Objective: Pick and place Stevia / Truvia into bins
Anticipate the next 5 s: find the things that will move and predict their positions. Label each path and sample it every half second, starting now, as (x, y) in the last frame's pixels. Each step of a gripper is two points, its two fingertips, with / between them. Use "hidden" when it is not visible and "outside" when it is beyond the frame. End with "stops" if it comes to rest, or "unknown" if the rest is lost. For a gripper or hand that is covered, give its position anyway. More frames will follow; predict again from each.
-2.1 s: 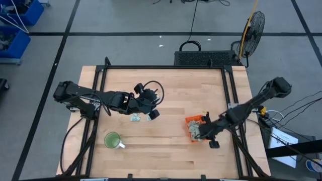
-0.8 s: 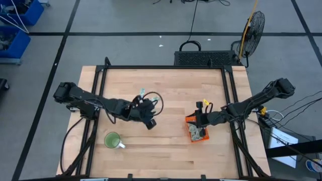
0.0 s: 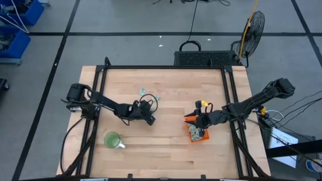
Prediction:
green and white sweetener packet: hidden hidden (168, 118) (190, 125) (194, 127) stops
robot's left gripper: (151, 109)/(153, 112) (153, 109)/(153, 110) (170, 115)/(171, 115) (192, 125)/(192, 126) (192, 124)/(193, 126) (186, 120)/(187, 123) (161, 113)/(162, 116) (155, 118)/(156, 121) (151, 117)/(153, 119) (153, 116)/(155, 118) (167, 118)/(167, 118)
robot's right gripper: (185, 121)/(184, 116) (185, 121)/(184, 116) (191, 119)/(191, 115) (200, 118)/(199, 114) (201, 117)/(200, 113) (200, 118)/(200, 114) (198, 119)/(198, 115) stops

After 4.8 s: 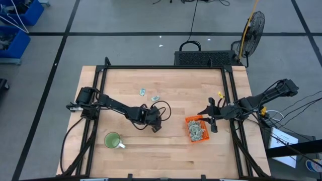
green and white sweetener packet: hidden hidden (135, 119) (135, 119) (135, 119) (135, 119) hidden hidden hidden hidden (198, 130)
robot's left gripper: (155, 117)/(156, 117) (182, 122)/(182, 123) (192, 126)/(192, 126) (192, 124)/(192, 124) (191, 120)/(192, 124) (165, 104)/(166, 108) (138, 115)/(139, 119) (134, 119)/(136, 122) (137, 121)/(138, 122) (170, 120)/(170, 120) (194, 127)/(194, 127)
robot's right gripper: (198, 119)/(198, 115) (197, 119)/(197, 115) (196, 109)/(197, 105) stops

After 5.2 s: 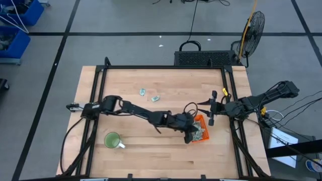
green and white sweetener packet: (155, 99) (155, 99) hidden hidden hidden hidden hidden hidden hidden (192, 123) (192, 123)
robot's left gripper: (198, 131)/(198, 131) (197, 131)/(198, 133) (179, 112)/(179, 115) (170, 89)/(171, 92) (169, 89)/(170, 92) (165, 91)/(166, 94) stops
robot's right gripper: (197, 108)/(197, 104) (197, 108)/(197, 104) (194, 113)/(195, 108) (179, 113)/(178, 108) (159, 103)/(160, 97) (154, 100)/(155, 95) (156, 99)/(157, 96) (154, 101)/(154, 101) (176, 112)/(176, 111) (195, 122)/(195, 122) (195, 124)/(194, 121)

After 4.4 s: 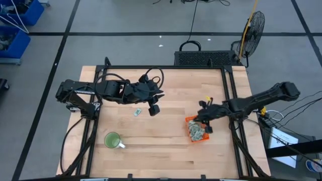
green and white sweetener packet: hidden hidden hidden (142, 92) (142, 92) (143, 92) (144, 92) (146, 93) (148, 96) hidden hidden
robot's left gripper: (163, 91)/(164, 94) (163, 91)/(164, 94) (154, 82)/(155, 85) (145, 83)/(147, 85) (141, 87)/(143, 88) (141, 91)/(143, 92) (142, 93)/(144, 94) (142, 95)/(142, 95) (161, 100)/(161, 100) (156, 99)/(158, 101) (152, 97)/(155, 100)

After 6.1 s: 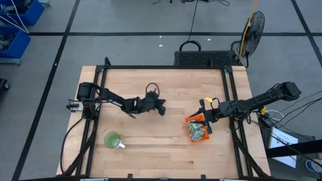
green and white sweetener packet: hidden (186, 117) (188, 119) (190, 122) stops
robot's left gripper: (165, 101)/(165, 101) (187, 118)/(187, 118) (194, 125)/(194, 126) (190, 123)/(191, 127) (160, 116)/(161, 118) (135, 115)/(136, 117) (130, 107)/(132, 110) (139, 113)/(141, 115) (137, 109)/(139, 112) (136, 108)/(139, 113) (150, 111)/(150, 111)
robot's right gripper: (190, 122)/(189, 117) (190, 121)/(189, 117) (191, 116)/(190, 112) (196, 120)/(195, 116) stops

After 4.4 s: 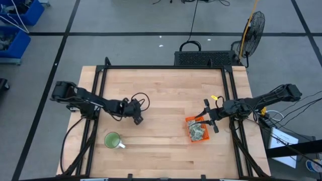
robot's left gripper: (136, 108)/(139, 113) (144, 110)/(144, 110) (175, 112)/(175, 113) (191, 125)/(191, 126) (192, 120)/(193, 127) (163, 101)/(164, 108) (134, 89)/(137, 95) (134, 98)/(135, 104) (132, 101)/(133, 106) (128, 97)/(129, 102) (128, 97)/(129, 102)
robot's right gripper: (196, 122)/(195, 118) (196, 122)/(195, 118) (196, 121)/(194, 117) (196, 121)/(194, 117) (196, 122)/(194, 117) (200, 120)/(198, 115) (212, 115)/(210, 110) (209, 117)/(208, 112) stops

